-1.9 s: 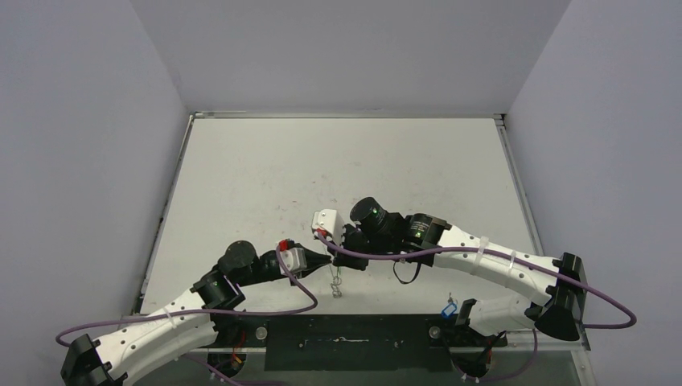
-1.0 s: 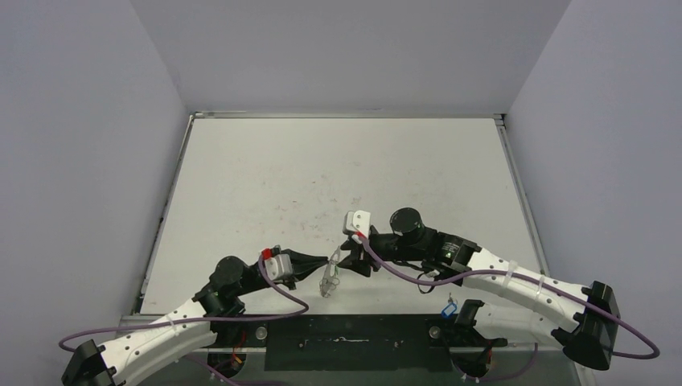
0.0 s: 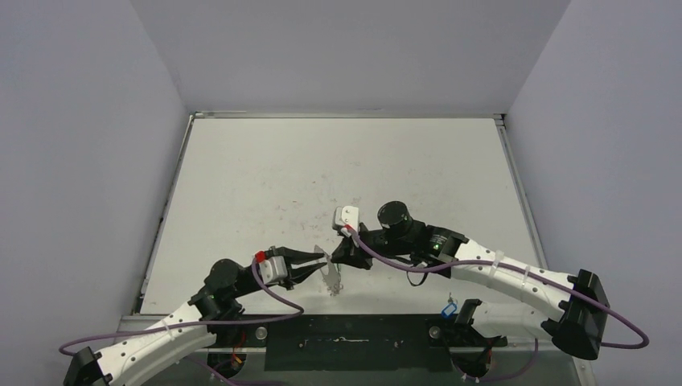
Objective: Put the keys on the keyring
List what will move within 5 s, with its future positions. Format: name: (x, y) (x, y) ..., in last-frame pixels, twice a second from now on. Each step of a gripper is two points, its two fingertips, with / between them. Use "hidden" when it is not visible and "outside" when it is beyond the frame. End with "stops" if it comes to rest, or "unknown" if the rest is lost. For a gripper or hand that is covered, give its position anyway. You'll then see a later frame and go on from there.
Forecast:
key with green tag: hidden hidden hidden hidden hidden (335, 261) hidden hidden (342, 270) stops

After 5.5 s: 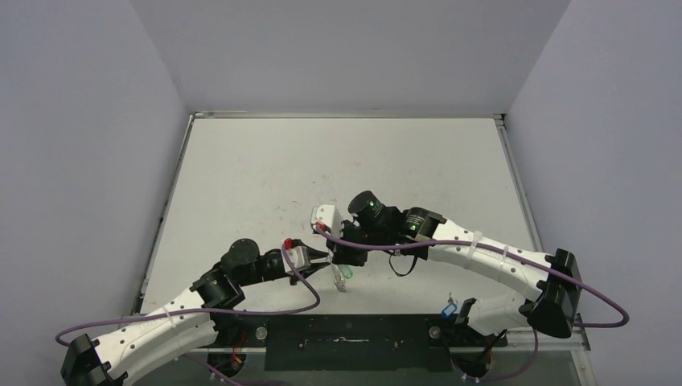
key with green tag: (345, 272) (345, 272) hidden (335, 263) hidden (338, 263) (331, 263) (332, 265) stops
robot's right gripper: (333, 261)/(333, 259) (333, 261)/(333, 259) (340, 257)/(343, 242) (335, 257)/(335, 249) (334, 257)/(334, 255) (335, 260)/(336, 252) (330, 257)/(330, 248) (329, 258)/(329, 256) stops

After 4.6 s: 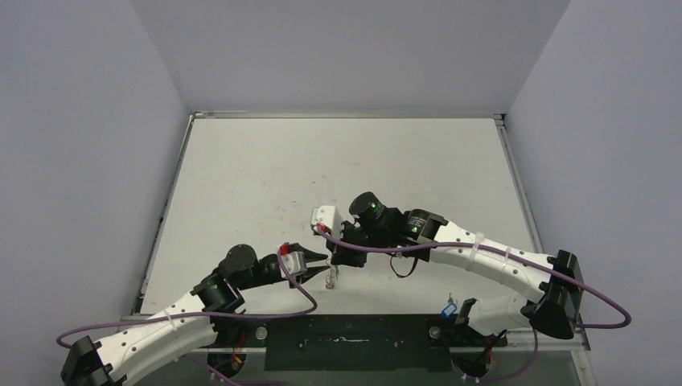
large metal keyring plate with small rings: (332, 268) (333, 268) (331, 269) (330, 269) (329, 268) (329, 268) (329, 268) (324, 266) (319, 265) (305, 259) (306, 263)
key with green tag: (337, 269) (336, 268) (334, 266) (334, 263) (331, 259) (331, 263) (332, 263) (327, 261) (321, 258) (311, 252) hidden
robot's left gripper: (328, 257)/(330, 265) (330, 257)/(332, 264) (330, 259)/(330, 261) (327, 256)/(328, 258) (327, 255)/(328, 258) (327, 255)/(328, 258) (327, 255)/(328, 258) (327, 255)/(328, 258) (317, 250)/(318, 253) (311, 242)/(312, 244) (328, 240)/(329, 242)
robot's right gripper: (331, 262)/(331, 260) (331, 262)/(331, 260) (333, 266)/(335, 250) (336, 261)/(337, 251) (333, 260)/(333, 258) (333, 261)/(333, 259) (335, 265)/(336, 251) (328, 260)/(329, 248) (335, 263)/(342, 235) (353, 247)/(375, 220) (378, 233)/(407, 222)

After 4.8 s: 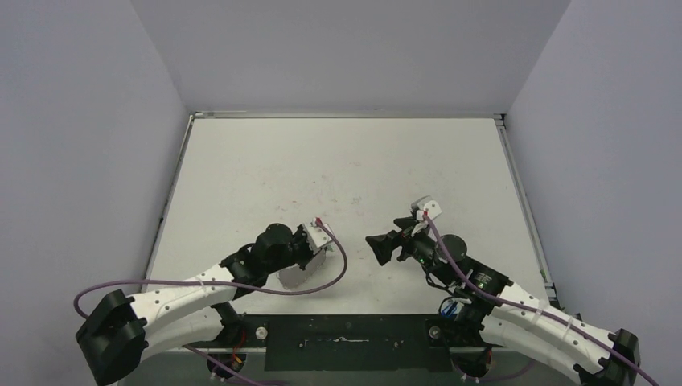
large metal keyring plate with small rings: (302, 265) (316, 257) stops
robot's left gripper: (324, 242)/(325, 244) (329, 220)/(337, 231) (309, 214)/(326, 228) (311, 243)/(325, 255) (367, 255)/(374, 274) (422, 276)/(424, 294) (443, 281)/(444, 306) (445, 290)/(442, 315) (451, 289)/(449, 313) (454, 292)/(455, 310) (444, 267)/(447, 279)
robot's right gripper: (367, 236)/(394, 219) (396, 234)/(428, 231) (409, 242)/(443, 246) (414, 256)/(449, 262) (407, 239)/(438, 249) (419, 233)/(445, 248) (422, 230)/(447, 246) (423, 229)/(449, 244) (428, 222)/(455, 237) (435, 220)/(463, 234) (435, 222)/(464, 236)

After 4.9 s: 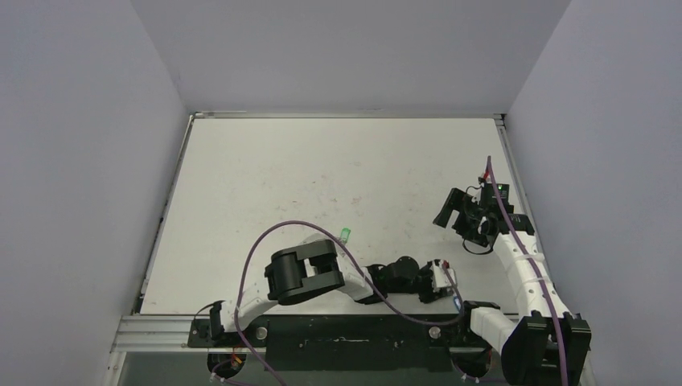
key with blue tag: (457, 302) (442, 263) (442, 262) (438, 256) (406, 251) (392, 248) (392, 248) hidden hidden hidden (392, 251)
robot's left gripper: (449, 278)/(451, 291) (418, 243)/(423, 252) (385, 235)/(393, 248) (355, 224)/(368, 240) (333, 239)/(346, 253) (314, 241)/(329, 253) (299, 250)/(315, 257) stops
robot's right gripper: (435, 222)/(464, 236) (436, 223)/(465, 237) (434, 241)/(458, 258) (433, 247)/(447, 258) (396, 241)/(406, 243) (384, 243)/(404, 244) (351, 246)/(365, 246) (337, 255)/(345, 255) (342, 258)/(345, 258) (352, 254)/(354, 254) (352, 248)/(361, 246)

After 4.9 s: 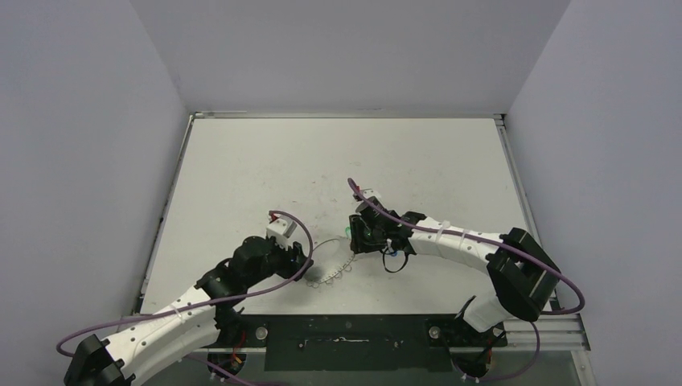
large metal keyring plate with small rings: (328, 261) (328, 261) (327, 264) (327, 265) (327, 265) (328, 265) (335, 256) (345, 252) (351, 261) (357, 252) (357, 247)
robot's left gripper: (298, 253)/(312, 260) (299, 252)/(313, 260) (299, 254)/(312, 262) (300, 252)/(313, 260) (299, 251)/(313, 259) (299, 250)/(313, 259) (298, 247)/(311, 258) (308, 241)/(320, 255) (323, 237)/(331, 255) (330, 243)/(342, 259) (341, 241)/(360, 258)
robot's right gripper: (352, 248)/(361, 246) (356, 256)/(365, 255) (351, 256)/(353, 256) (354, 257)/(361, 257) (353, 257)/(358, 257) (354, 258)/(356, 258) (355, 238)/(356, 237) (354, 240)/(355, 238) (354, 248)/(355, 246) (357, 237)/(358, 235) (355, 233)/(357, 232)

